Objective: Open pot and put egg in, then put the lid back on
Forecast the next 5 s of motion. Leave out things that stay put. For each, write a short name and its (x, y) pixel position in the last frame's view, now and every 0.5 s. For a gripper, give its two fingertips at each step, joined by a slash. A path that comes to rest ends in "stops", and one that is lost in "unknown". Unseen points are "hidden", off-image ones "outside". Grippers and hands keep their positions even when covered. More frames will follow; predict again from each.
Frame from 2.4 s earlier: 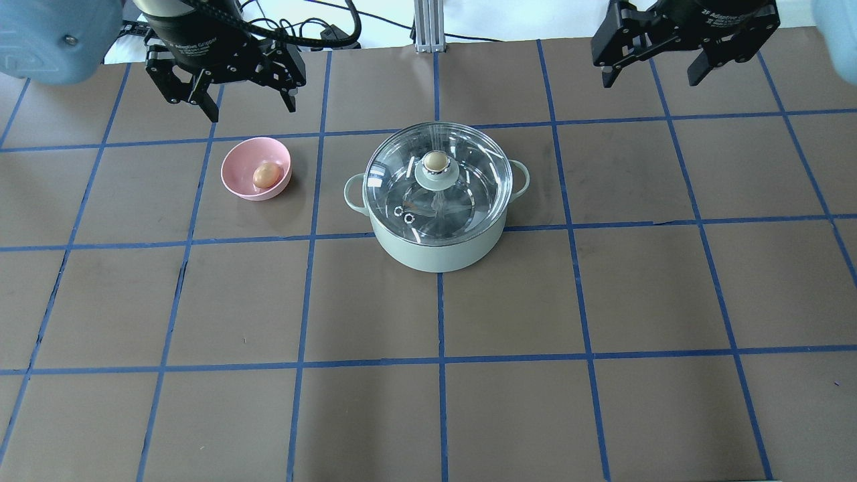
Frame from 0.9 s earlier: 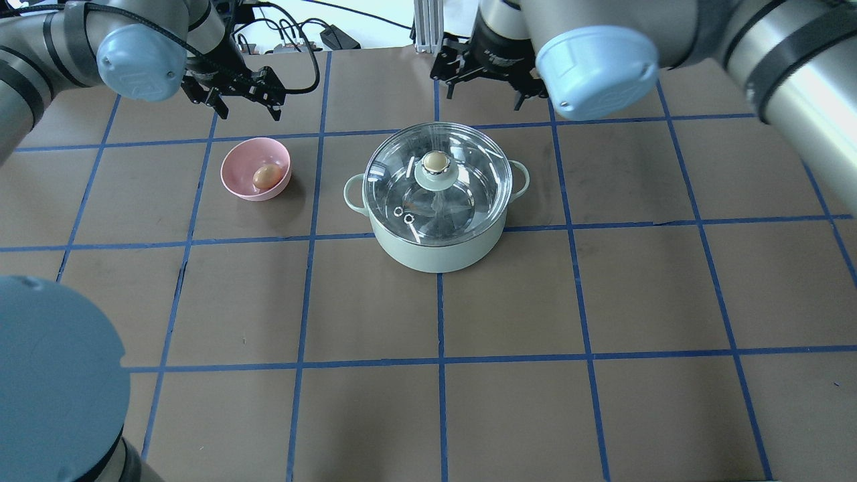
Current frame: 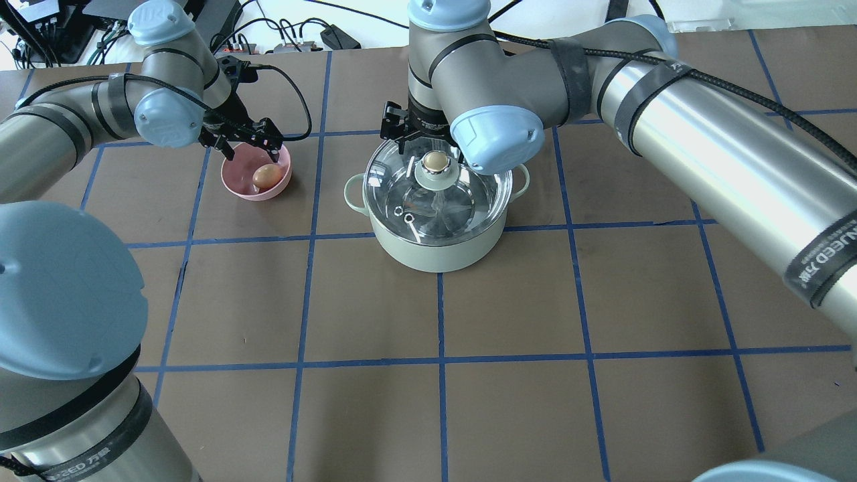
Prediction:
brown egg: (266, 175) (265, 179) (258, 170) (251, 161) (246, 153) (313, 165) (380, 177) (443, 189) (445, 198) (452, 203) (467, 202)
glass pot lid: (438, 182) (438, 182) (506, 160) (573, 138) (640, 117) (682, 122) (724, 127) (763, 133) (767, 135) (768, 137) (731, 130)
robot's left gripper: (235, 160)/(276, 161) (241, 173)/(279, 173) (249, 178)/(276, 178) (251, 172)/(271, 172) (236, 144)/(258, 144) (320, 137)/(346, 133) (410, 174)/(435, 167) (432, 200)/(455, 195) (432, 209)/(455, 204) (420, 196)/(468, 185) (391, 183)/(449, 168)
robot's right gripper: (410, 151)/(463, 159) (422, 162)/(464, 166) (424, 159)/(454, 162) (502, 115)/(534, 118) (666, 91)/(698, 89) (752, 104)/(783, 102) (763, 106)/(794, 104) (762, 107)/(793, 105) (763, 107)/(795, 106) (767, 110)/(799, 108) (755, 106)/(789, 106)

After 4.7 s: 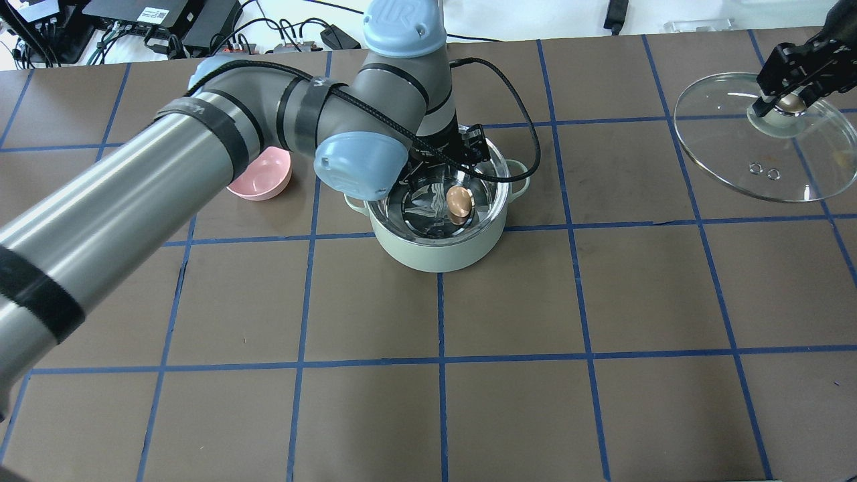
brown egg: (459, 202) (473, 201) stops
glass pot lid: (767, 137) (705, 126) (621, 113) (516, 124) (436, 158) (434, 171) (434, 178) stops
robot's left gripper: (415, 187)/(467, 175) (345, 178)/(409, 160) (177, 160)/(251, 145) (135, 118)/(206, 115) (189, 99)/(259, 103) stops
robot's right gripper: (766, 109)/(799, 108) (727, 102)/(761, 104) (606, 82)/(639, 86) (487, 97)/(519, 103) (422, 134)/(451, 141) (416, 148)/(446, 154) (423, 153)/(452, 157) (426, 157)/(455, 161) stops

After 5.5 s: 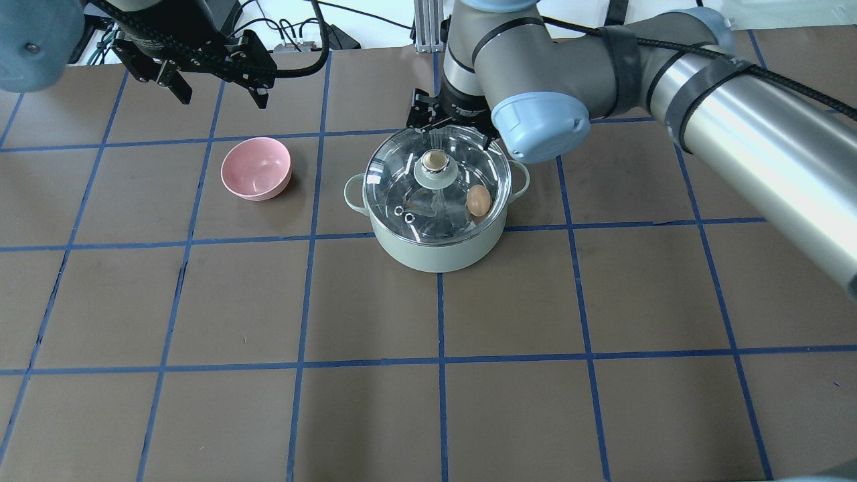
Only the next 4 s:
robot's right gripper: (429, 140)/(484, 147) (531, 114)/(594, 114) (608, 118)/(686, 114) stops

